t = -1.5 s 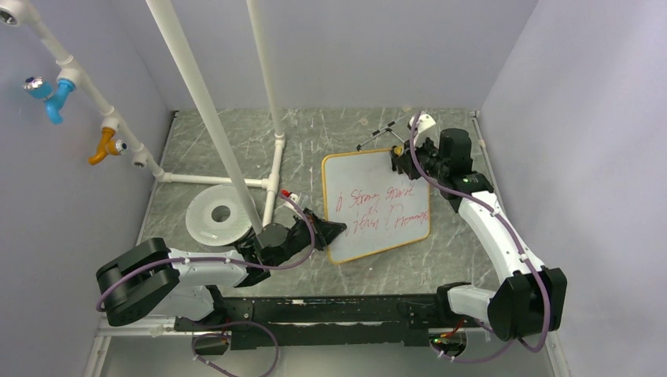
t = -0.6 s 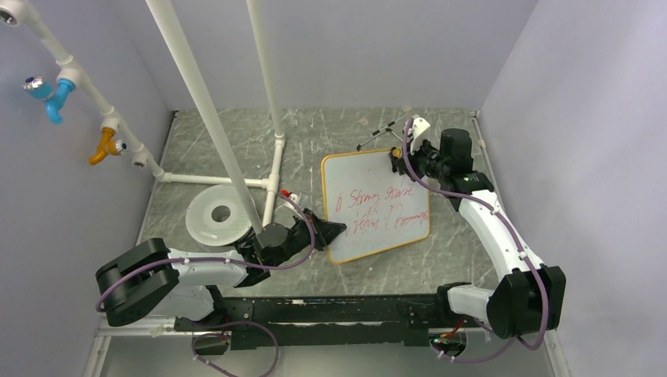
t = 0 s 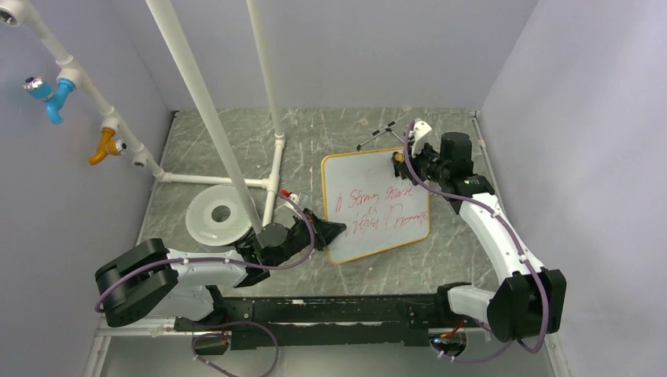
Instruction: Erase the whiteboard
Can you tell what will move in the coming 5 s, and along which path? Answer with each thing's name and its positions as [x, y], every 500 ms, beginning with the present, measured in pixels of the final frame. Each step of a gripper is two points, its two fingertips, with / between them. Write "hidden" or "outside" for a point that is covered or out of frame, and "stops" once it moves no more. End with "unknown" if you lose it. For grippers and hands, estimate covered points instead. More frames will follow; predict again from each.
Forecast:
robot's right gripper: [399, 166]/[400, 165] [385, 177]/[386, 177] [398, 169]/[398, 168] [401, 167]/[402, 167] [393, 173]/[394, 173] [404, 161]/[405, 161] [411, 156]/[412, 156] [400, 163]/[401, 162] stops

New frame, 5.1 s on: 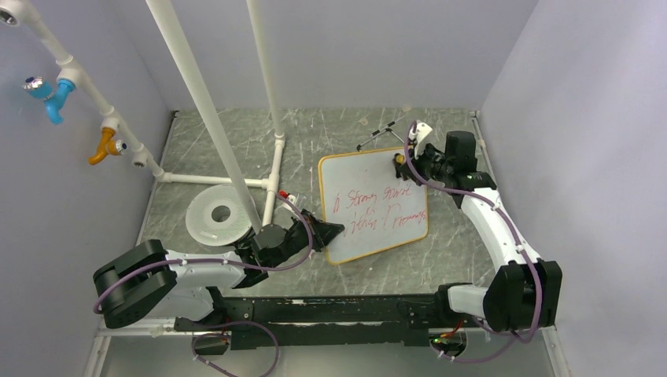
yellow and black eraser: [399, 165] [402, 163] [406, 162] [409, 160] [402, 170] [396, 179] [403, 177] [407, 175] [409, 172] [412, 170] [429, 161]
robot's right gripper: [399, 168]/[400, 167] [402, 168]/[403, 168] [403, 168]/[403, 167] [410, 164]/[411, 163] [402, 169]/[403, 169] [398, 180]/[398, 180] [404, 181]/[405, 180] [402, 180]/[403, 179] [409, 172]/[410, 171] [411, 171]/[412, 170] [424, 163]/[425, 162]

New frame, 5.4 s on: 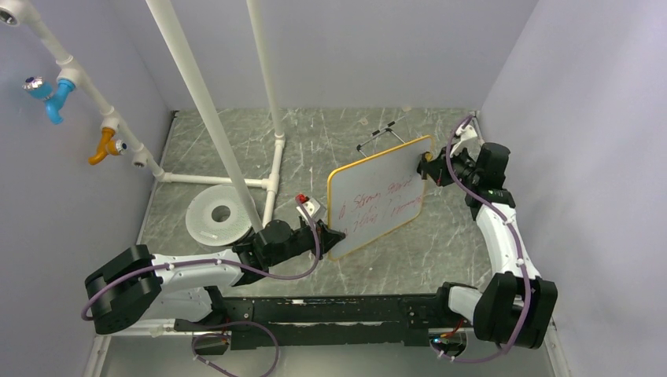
yellow and black eraser: [425, 165] [421, 165] [412, 157] [408, 156] [410, 154] [422, 160] [422, 158] [427, 127] [434, 109] [414, 159] [406, 176]
robot's right gripper: [424, 165]/[424, 164] [420, 165]/[421, 165] [412, 158]/[413, 157] [425, 154]/[426, 154] [413, 153]/[414, 153] [424, 165]/[424, 165] [421, 163]/[422, 162] [422, 138]/[423, 138] [442, 88]/[443, 87] [415, 158]/[415, 157] [412, 179]/[413, 179]

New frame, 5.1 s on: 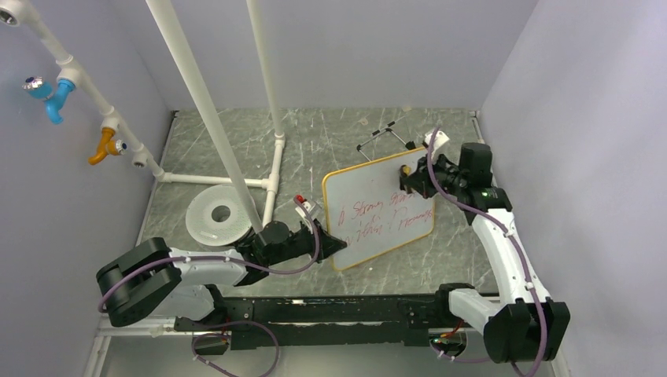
yellow-framed whiteboard: [380, 208] [383, 204] [382, 201] [378, 196] stops
yellow and black eraser: [405, 177] [388, 177] [388, 172] [355, 189] [357, 189] [383, 160] [348, 188] [341, 209] [343, 202] [344, 218] [339, 192]
robot's left gripper: [345, 242]/[346, 243] [351, 237]/[352, 237] [349, 232]/[350, 233] [349, 231]/[349, 231] [346, 228]/[346, 229] stops
robot's right gripper: [405, 179]/[405, 179] [391, 177]/[392, 176] [378, 172]/[378, 171] [387, 176]/[388, 176] [350, 204]/[350, 203] [388, 159]/[388, 159] [345, 198]/[345, 197] [342, 198]/[342, 197] [347, 205]/[347, 204] [348, 220]/[348, 220] [344, 193]/[344, 192]

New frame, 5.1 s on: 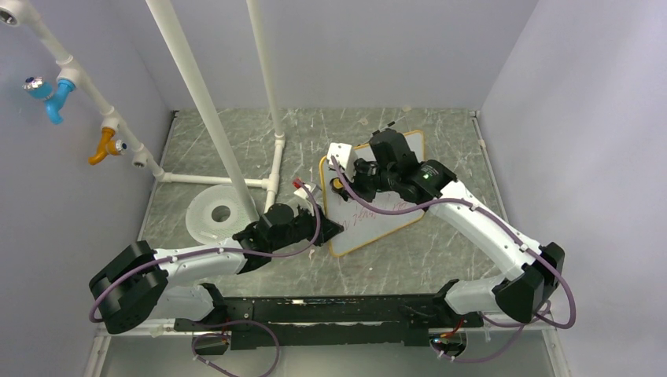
yellow and black eraser: [339, 188] [345, 210] [342, 199] [346, 202] [351, 197] [353, 195] [343, 205] [357, 191] [358, 195] [349, 209] [352, 204]
robot's right gripper: [343, 190]/[343, 189] [350, 215]/[350, 214] [346, 195]/[346, 194] [349, 202]/[349, 201] [347, 215]/[347, 214] [361, 190]/[362, 190] [347, 207]/[347, 206] [356, 198]/[356, 198] [364, 195]/[364, 194] [353, 210]/[353, 209] [368, 190]/[368, 189]

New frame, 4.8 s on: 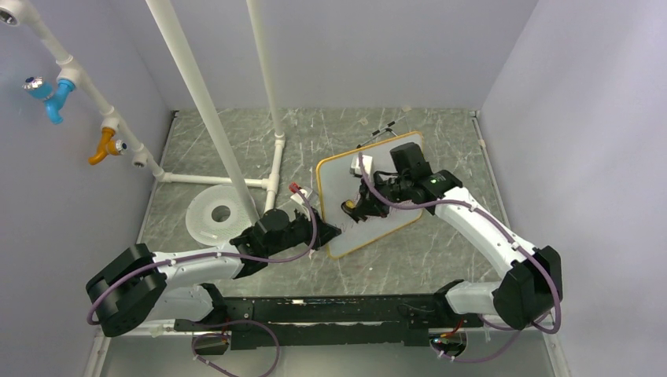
yellow and black eraser: [350, 209] [353, 199] [360, 195] [356, 202] [352, 210] [348, 217] [349, 216] [352, 211] [356, 206] [365, 196] [372, 184]
robot's right gripper: [355, 211]/[355, 210] [357, 200]/[358, 200] [364, 198]/[364, 197] [353, 214]/[353, 214] [369, 195]/[369, 195] [354, 215]/[354, 215] [366, 197]/[366, 196] [369, 199]/[370, 198] [357, 211]/[357, 210] [374, 192]/[374, 192] [359, 202]/[360, 201]

